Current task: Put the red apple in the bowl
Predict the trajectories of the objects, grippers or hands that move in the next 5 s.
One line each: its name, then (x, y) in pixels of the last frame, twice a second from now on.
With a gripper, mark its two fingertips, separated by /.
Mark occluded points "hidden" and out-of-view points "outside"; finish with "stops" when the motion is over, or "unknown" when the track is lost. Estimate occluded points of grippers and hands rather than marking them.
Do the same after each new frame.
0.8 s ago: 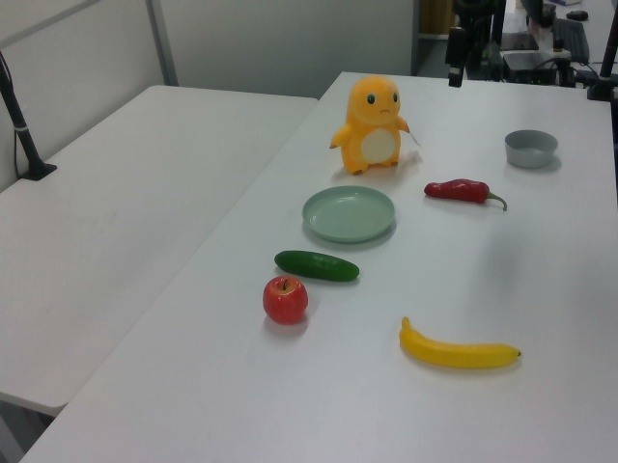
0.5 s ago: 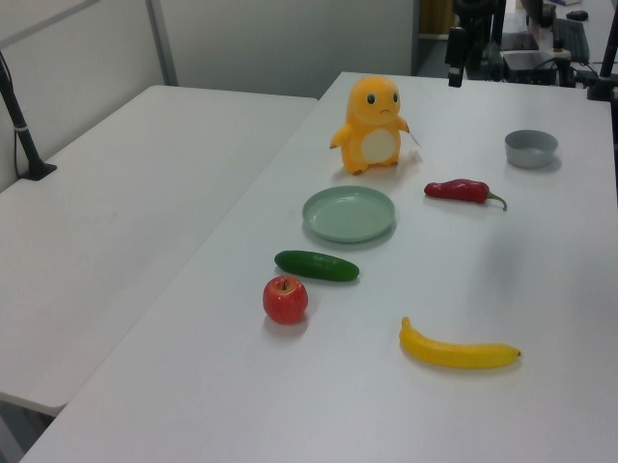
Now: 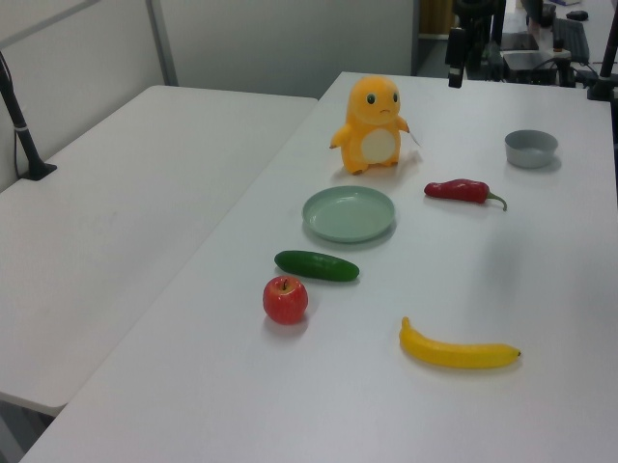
red apple: (286, 300) (286, 300) (286, 300) (286, 300) (286, 300) (286, 300) (286, 300) (284, 296) (277, 258) (292, 186) (360, 145)
gripper: (472, 73)/(455, 88) (437, 81)/(421, 94) (368, 147)/(347, 161) (321, 210)/(298, 232) (304, 249)/(281, 274) (292, 266)/(270, 292) (293, 276)/(272, 304) (288, 282)/(274, 306) (281, 250)/(266, 271) (294, 161)/(276, 176) (365, 132)/(349, 150)

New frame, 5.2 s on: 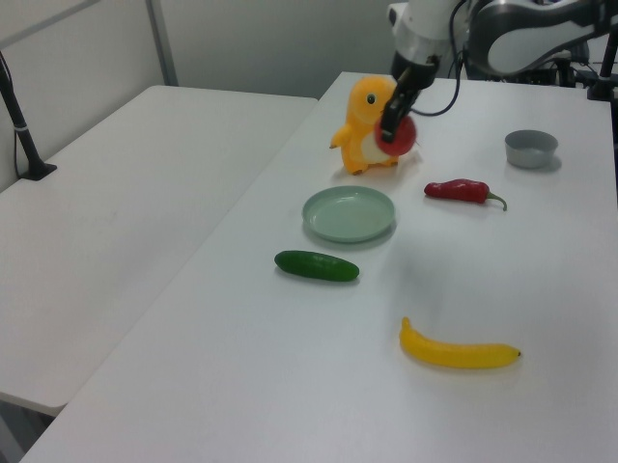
red apple: (395, 134) (466, 99) (525, 87) (547, 97) (541, 117) (538, 132) (538, 144) stops
gripper: (399, 120)/(384, 139) (470, 87)/(458, 104) (537, 75)/(531, 89) (551, 90)/(546, 104) (540, 109)/(535, 124) (538, 117)/(533, 133) (532, 104)/(526, 125) (502, 69)/(490, 85) (466, 68)/(450, 82) (450, 97)/(437, 113) (448, 105)/(434, 122)

